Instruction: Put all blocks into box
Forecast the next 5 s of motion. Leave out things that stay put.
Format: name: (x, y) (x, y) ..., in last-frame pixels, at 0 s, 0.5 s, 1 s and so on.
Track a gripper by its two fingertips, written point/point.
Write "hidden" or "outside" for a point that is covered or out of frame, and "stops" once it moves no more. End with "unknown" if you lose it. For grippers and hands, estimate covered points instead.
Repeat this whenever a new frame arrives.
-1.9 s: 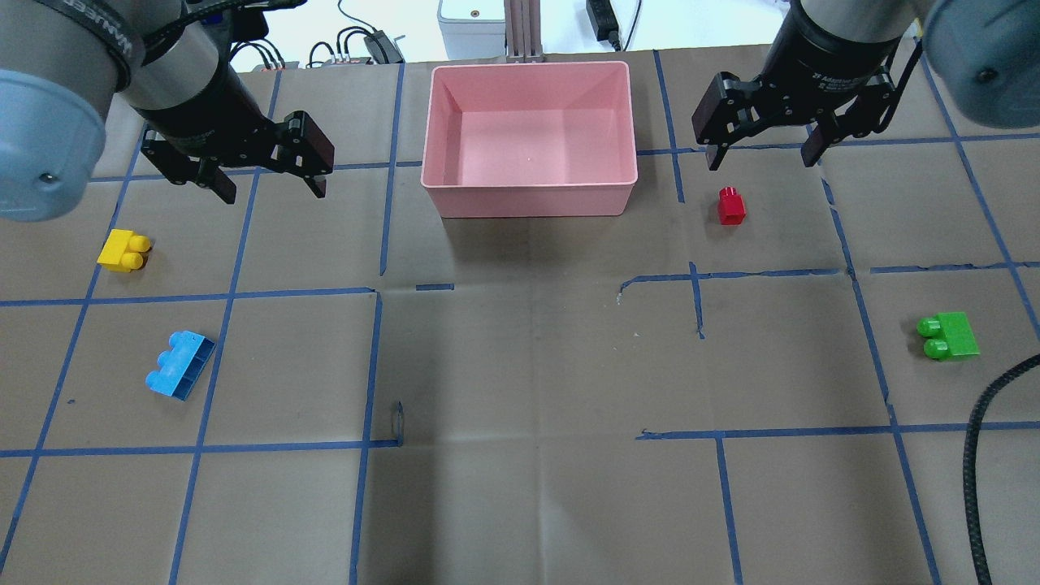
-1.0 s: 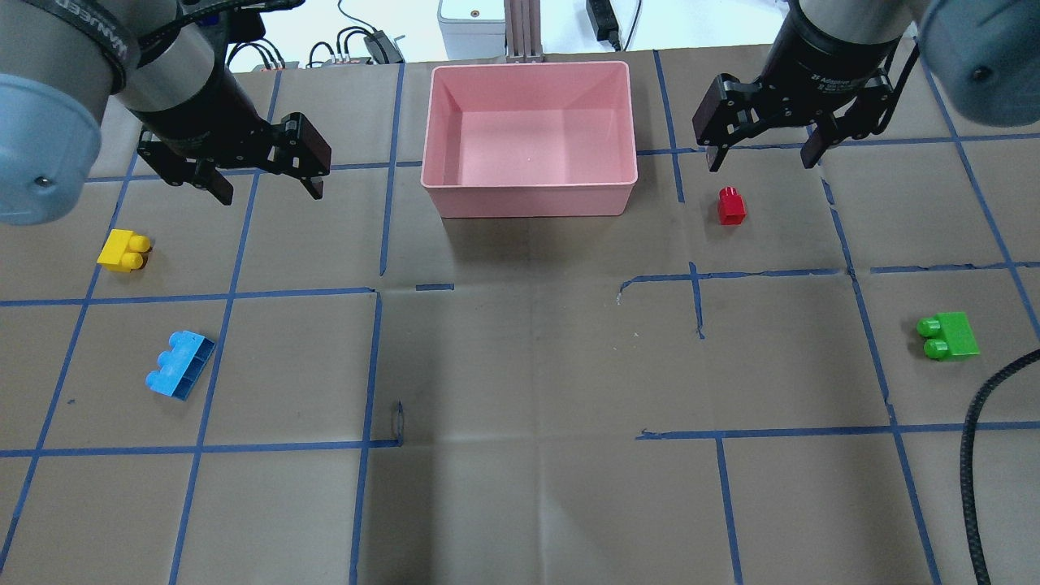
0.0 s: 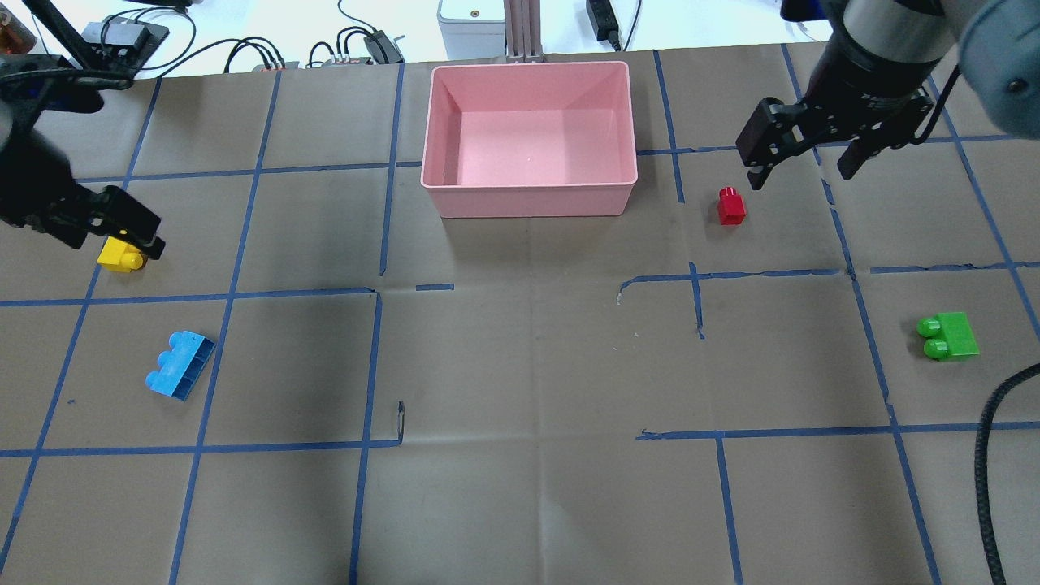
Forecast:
green block: (949, 336) (949, 336) (949, 336) (949, 337) (950, 337) (950, 338) (952, 338) (1007, 285) (949, 237) (800, 190) (639, 143)
blue block: (180, 364) (180, 364) (180, 364) (180, 364) (180, 364) (180, 364) (183, 367) (179, 370) (165, 362) (132, 291) (97, 210)
robot's left gripper: (87, 244)/(159, 253) (3, 295)/(66, 308) (62, 312)/(117, 328) (108, 321)/(158, 338) (150, 326)/(195, 343) (169, 339)/(211, 360) (179, 351)/(215, 369) (177, 355)/(206, 370) (144, 331)/(175, 345) (63, 253)/(101, 261) (53, 176)/(98, 174)
robot's right gripper: (758, 182)/(840, 173) (920, 199)/(1000, 190) (970, 264)/outside (935, 303)/(998, 290) (926, 327)/(987, 316) (919, 336)/(976, 327) (928, 336)/(967, 330) (976, 287)/(1022, 282) (830, 206)/(876, 204) (621, 139)/(664, 141) (536, 119)/(576, 123)

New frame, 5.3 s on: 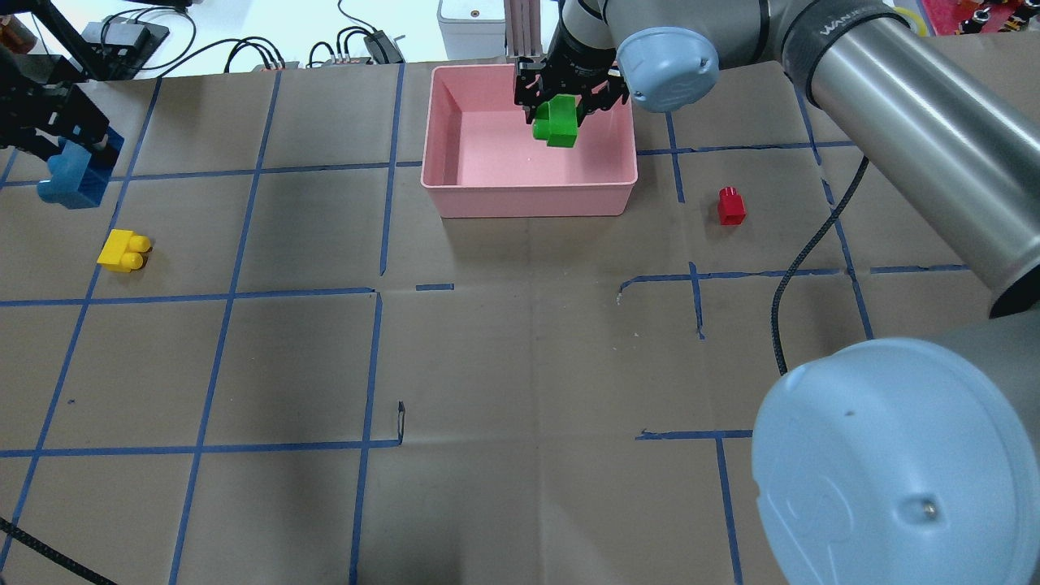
green block: (557, 119) (570, 171) stops
blue block: (80, 169) (221, 86) (359, 60) (466, 84) (482, 109) (491, 138) (496, 153) stops
red block: (731, 205) (731, 205) (731, 205) (731, 205) (731, 205) (731, 205) (731, 203) (722, 171) (681, 153) (618, 167) (555, 180)
robot's left gripper: (91, 149)/(136, 145) (204, 71)/(247, 65) (359, 57)/(400, 50) (449, 84)/(488, 77) (463, 112)/(500, 107) (452, 105)/(507, 97) (405, 64)/(469, 55) (283, 75)/(352, 70) (130, 111)/(196, 108) (41, 152)/(102, 146) (60, 184)/(112, 182)
robot's right gripper: (530, 116)/(575, 117) (582, 99)/(644, 92) (723, 134)/(784, 125) (720, 198)/(775, 191) (714, 217)/(766, 211) (715, 208)/(763, 203) (716, 206)/(742, 204) (724, 175)/(745, 174) (620, 129)/(644, 135) (519, 130)/(540, 140) (515, 126)/(567, 145)

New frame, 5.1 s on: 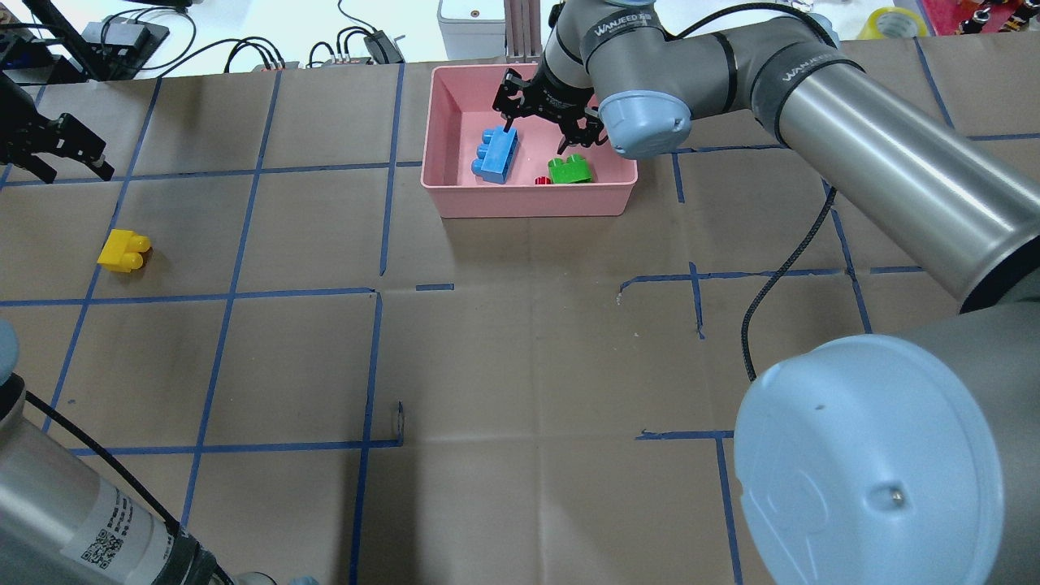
yellow block: (123, 250) (123, 251) (123, 251) (118, 250) (95, 235) (57, 191) (158, 111) (325, 82) (462, 100) (470, 131) (463, 148)
robot's left gripper: (67, 191)/(116, 190) (92, 228)/(135, 235) (103, 247)/(147, 255) (109, 251)/(140, 256) (85, 236)/(116, 241) (30, 164)/(67, 168) (149, 88)/(191, 83) (361, 77)/(401, 67) (459, 102)/(493, 91) (467, 120)/(502, 110) (426, 85)/(484, 70)
robot's right gripper: (521, 124)/(578, 142) (608, 121)/(675, 118) (669, 175)/(750, 163) (682, 227)/(767, 215) stops

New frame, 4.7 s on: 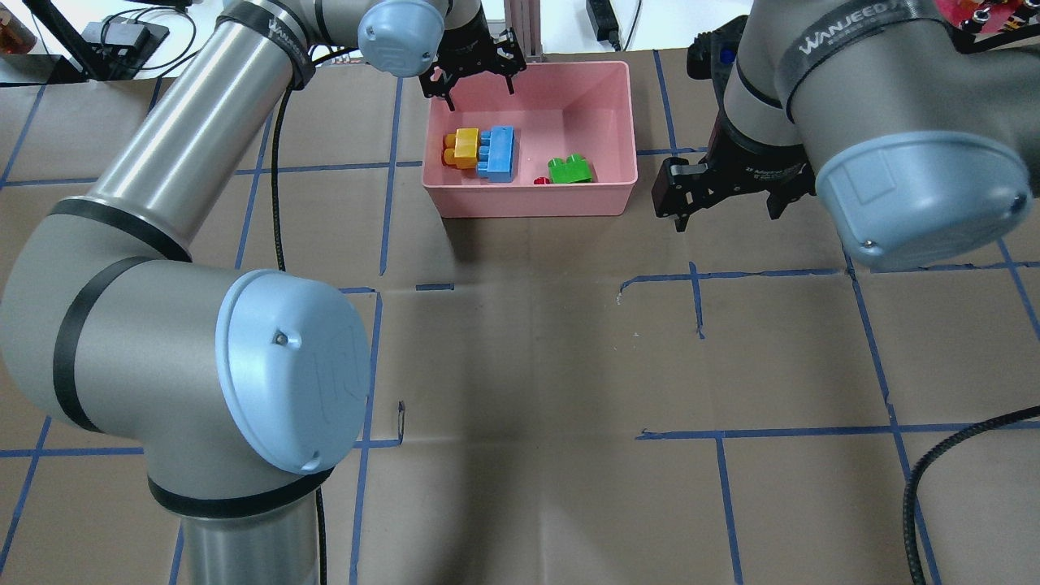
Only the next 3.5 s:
robot's left gripper: (451, 104)/(504, 89) (375, 81)/(439, 69) (270, 128)/(346, 129) (240, 152)/(320, 152) (239, 156)/(321, 155) stops
robot's right gripper: (682, 223)/(767, 212) (681, 223)/(767, 212) (681, 226)/(766, 215) (680, 228)/(765, 217) (680, 229)/(765, 219) (680, 237)/(764, 227) (680, 255)/(762, 245) (679, 250)/(761, 240)

